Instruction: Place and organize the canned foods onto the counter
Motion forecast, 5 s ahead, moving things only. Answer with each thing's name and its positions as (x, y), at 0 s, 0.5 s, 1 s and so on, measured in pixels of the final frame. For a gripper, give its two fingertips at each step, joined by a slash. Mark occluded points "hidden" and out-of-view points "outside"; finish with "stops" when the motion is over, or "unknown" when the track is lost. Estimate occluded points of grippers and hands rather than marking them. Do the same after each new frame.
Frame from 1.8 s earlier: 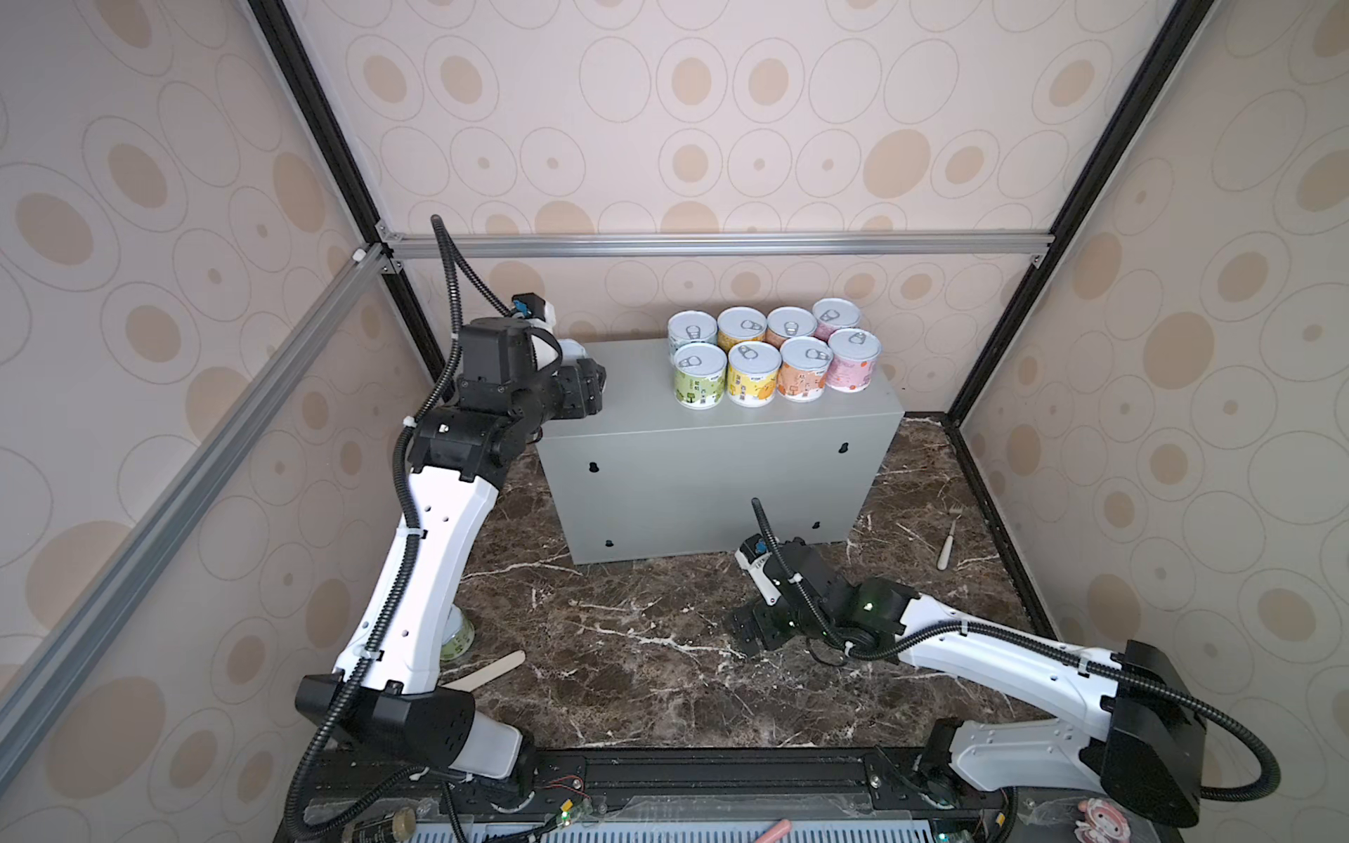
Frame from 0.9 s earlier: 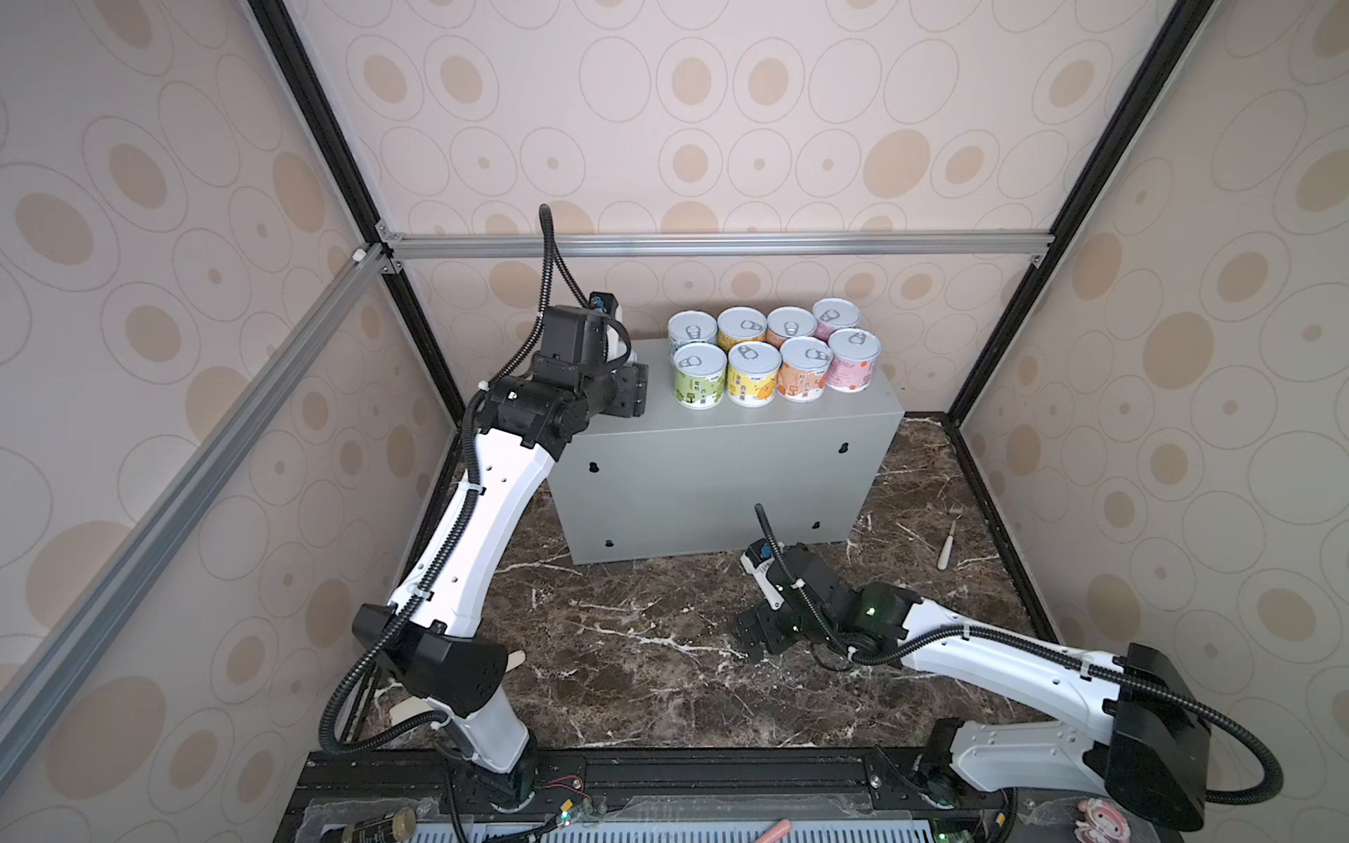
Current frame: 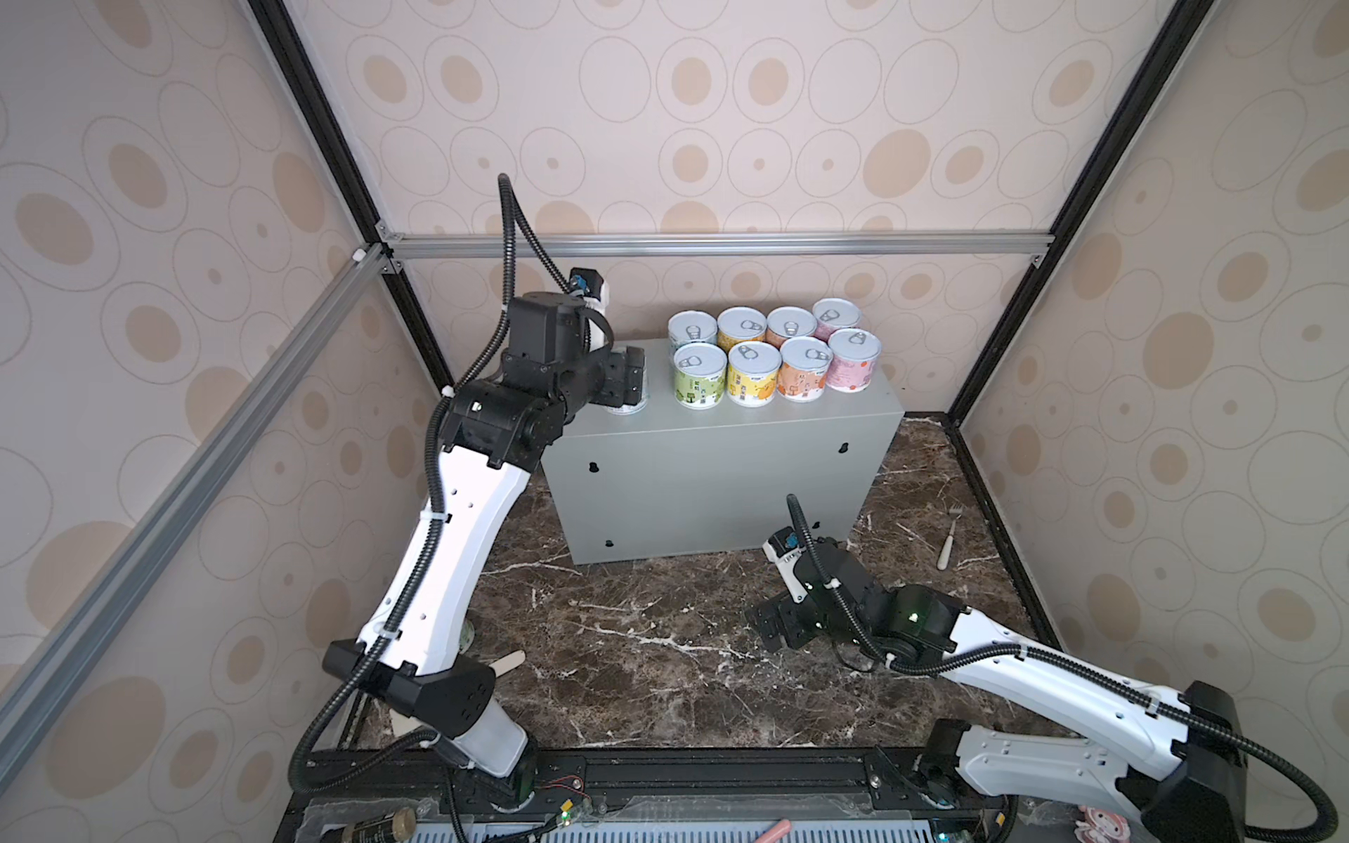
light blue can: (618, 381) (620, 379) (622, 379) (622, 376) (624, 369) (632, 359) (639, 353) stops
robot's left gripper: (587, 353)/(643, 358) (592, 411)/(628, 418) (596, 404)/(629, 410) (598, 398)/(625, 403) (604, 388)/(627, 391) (617, 375)/(638, 379) (622, 367)/(643, 371) (623, 365)/(644, 369) (625, 363)/(647, 367) (608, 357)/(646, 363) (565, 370)/(623, 374)
robot's right gripper: (748, 614)/(794, 587) (763, 604)/(810, 575) (766, 604)/(813, 574) (763, 609)/(810, 578) (751, 610)/(795, 577) (742, 607)/(785, 573) (739, 604)/(781, 569) (739, 603)/(781, 568) (744, 602)/(786, 567) (749, 602)/(791, 567) (751, 590)/(796, 554)

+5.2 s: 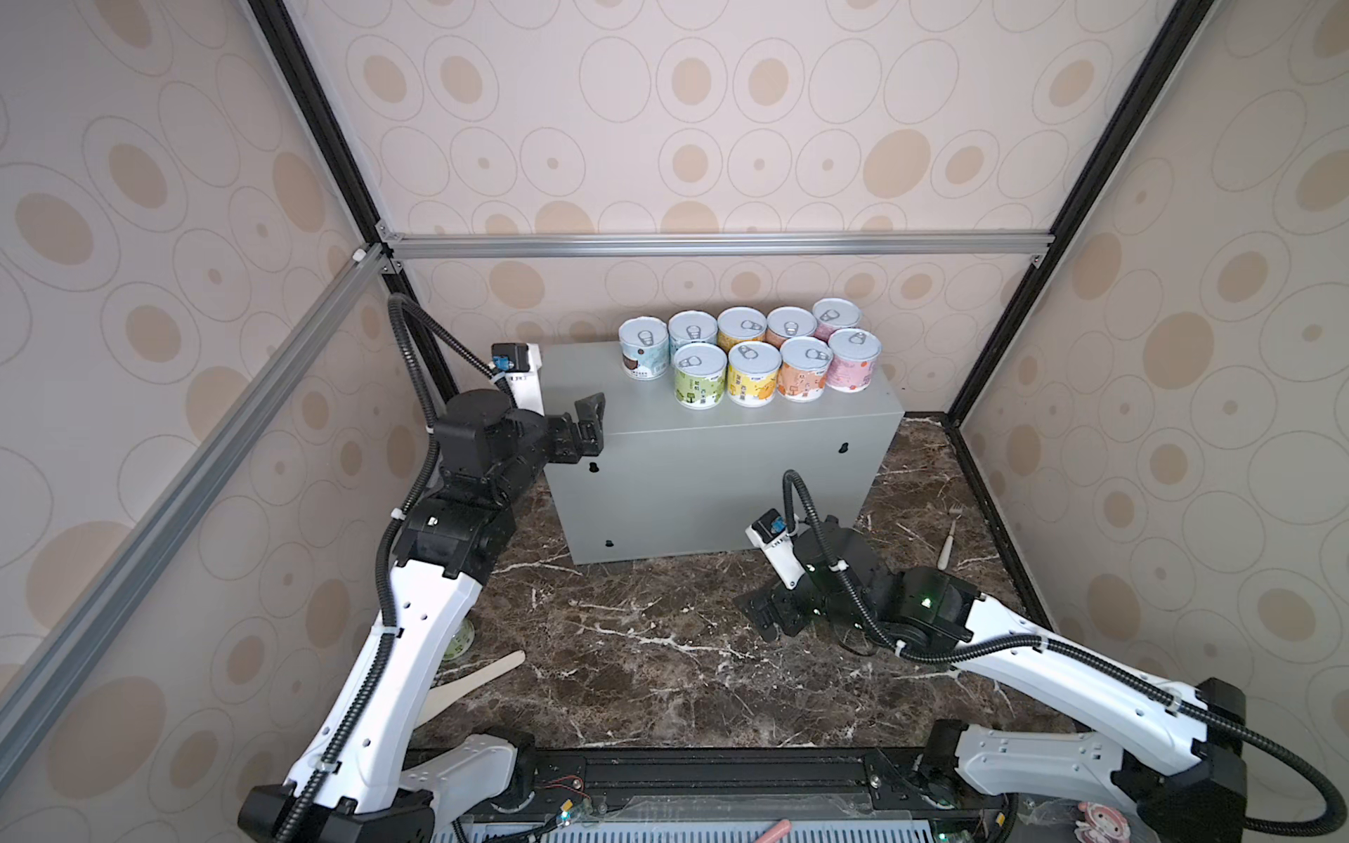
robot's left gripper: (540, 397)/(601, 395) (480, 469)/(543, 448) (457, 561)/(510, 523) (446, 616)/(489, 569) (442, 653)/(473, 600) (438, 660)/(462, 604) (442, 662)/(459, 609) (440, 666)/(452, 617) (433, 671)/(444, 623) (426, 668)/(435, 624) (419, 637)/(434, 593)
robot's right gripper: (737, 601)/(780, 563) (692, 629)/(729, 587) (672, 640)/(707, 599) (660, 643)/(695, 604) stops

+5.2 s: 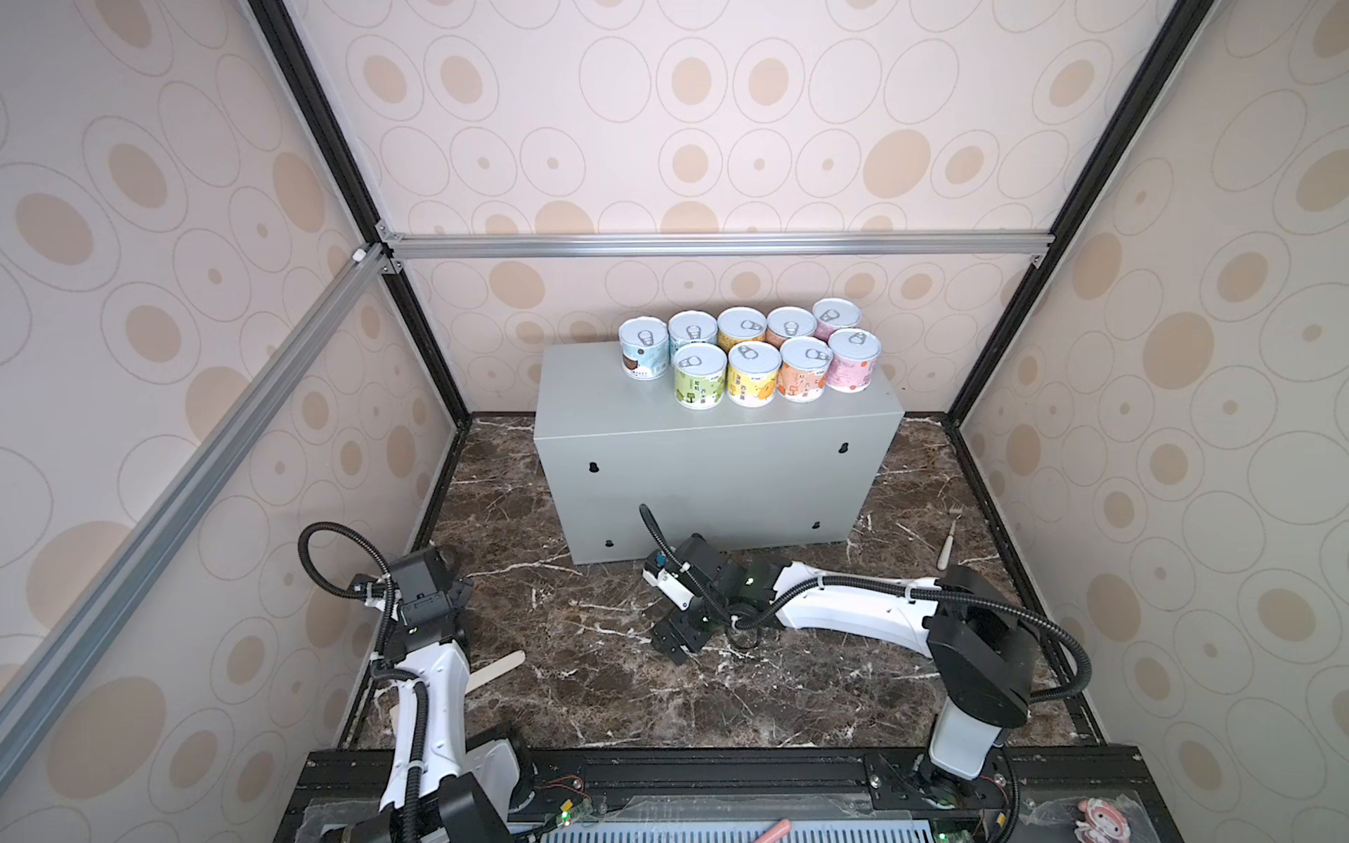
green can: hidden hidden (443, 453) (484, 418) (529, 388) (591, 381) (630, 381) (641, 381) stops
robot's left gripper: (420, 621)/(439, 580) (424, 556)/(452, 521) (435, 468)/(471, 440) (460, 414)/(504, 395) (521, 402)/(567, 395) (575, 385)/(622, 389) (617, 388)/(662, 397) (625, 381)/(670, 390) (618, 357)/(677, 368) (583, 364)/(642, 373) (610, 400)/(647, 407)
robot's right gripper: (656, 645)/(690, 607) (672, 631)/(708, 591) (699, 623)/(738, 583) (715, 623)/(755, 584) (728, 616)/(770, 577) (739, 613)/(784, 574) (749, 617)/(793, 580) (753, 619)/(797, 581) stops

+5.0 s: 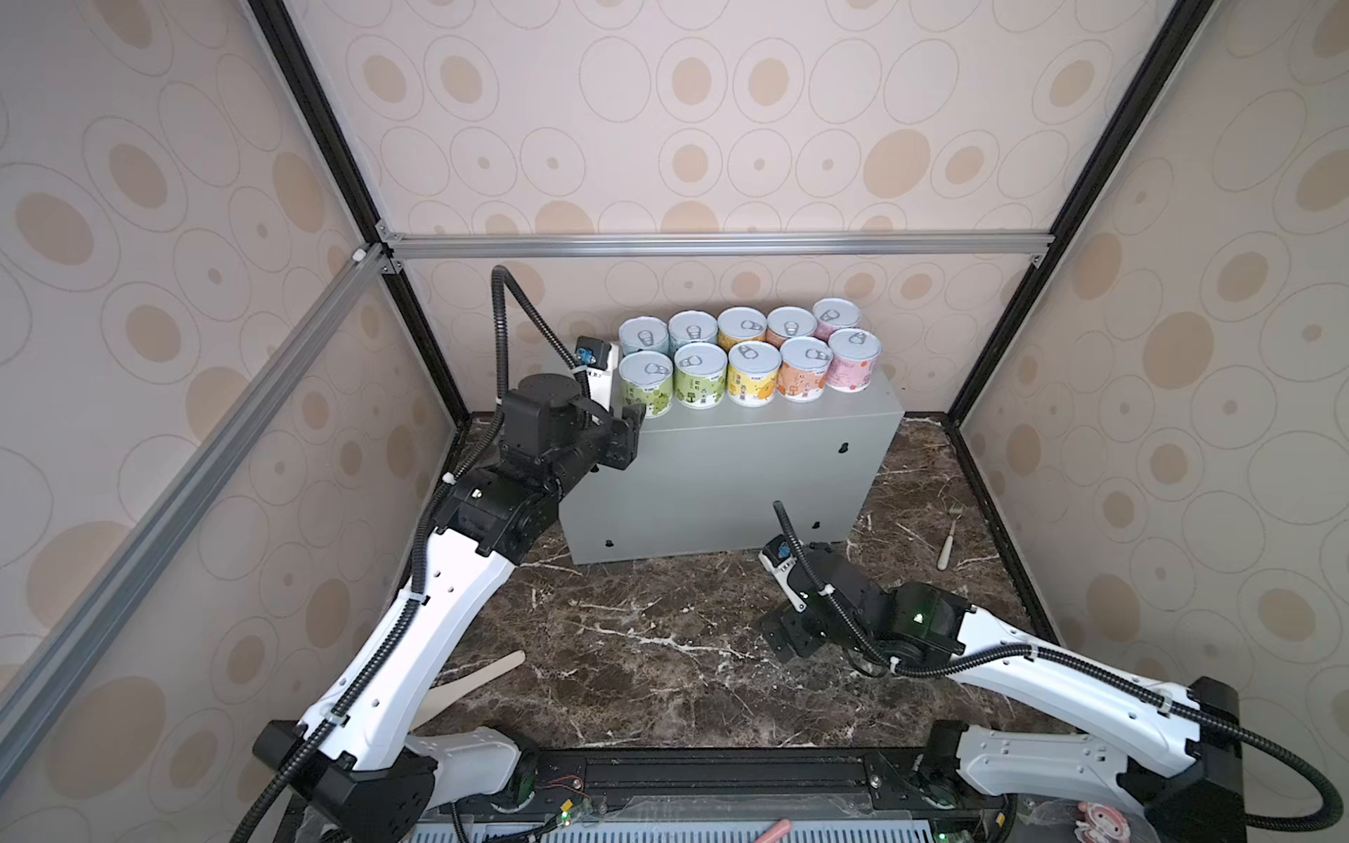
robot's left gripper: (608, 399)/(645, 407) (625, 397)/(659, 405) (625, 393)/(658, 400) (618, 386)/(663, 396) (546, 438)/(610, 441) (511, 536)/(569, 521) (473, 537)/(528, 517) (480, 533)/(532, 518) (507, 530)/(558, 524) stops
robot's right gripper: (759, 622)/(804, 586) (760, 621)/(804, 585) (761, 620)/(806, 584) (764, 618)/(810, 583) (799, 564)/(856, 541) (873, 539)/(936, 547) (891, 536)/(949, 549) (892, 528)/(948, 545) (883, 528)/(934, 538) (872, 517)/(925, 523) (868, 525)/(919, 530)

